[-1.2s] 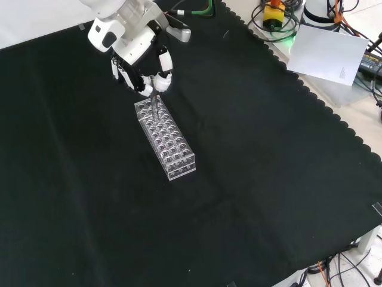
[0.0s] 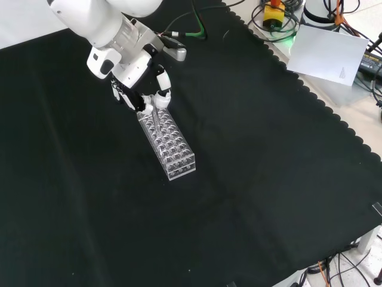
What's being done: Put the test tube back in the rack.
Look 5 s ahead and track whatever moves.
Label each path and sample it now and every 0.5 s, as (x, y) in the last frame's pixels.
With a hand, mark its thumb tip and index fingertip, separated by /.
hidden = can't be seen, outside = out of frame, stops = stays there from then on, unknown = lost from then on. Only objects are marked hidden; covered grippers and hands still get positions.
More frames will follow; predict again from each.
clear test tube: (155, 115) (155, 117) (156, 121) (155, 122) (155, 123) (155, 125) (155, 126) (155, 128) (157, 130) (159, 134) (161, 137)
white and black robot hand: (159, 104)/(149, 110) (158, 105)/(149, 112) (159, 109)/(150, 115) (158, 110)/(149, 117) (159, 112)/(149, 118) (159, 113)/(149, 121) (159, 115)/(149, 122) (159, 117)/(149, 124) (160, 120)/(151, 127) (162, 124)/(153, 131) (164, 128)/(155, 136)

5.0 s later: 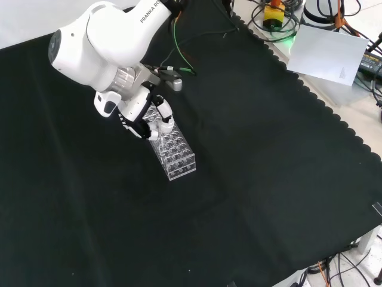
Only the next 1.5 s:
white and black robot hand: (164, 128)/(155, 136) (165, 130)/(148, 143) (168, 125)/(143, 141) (166, 109)/(136, 125)

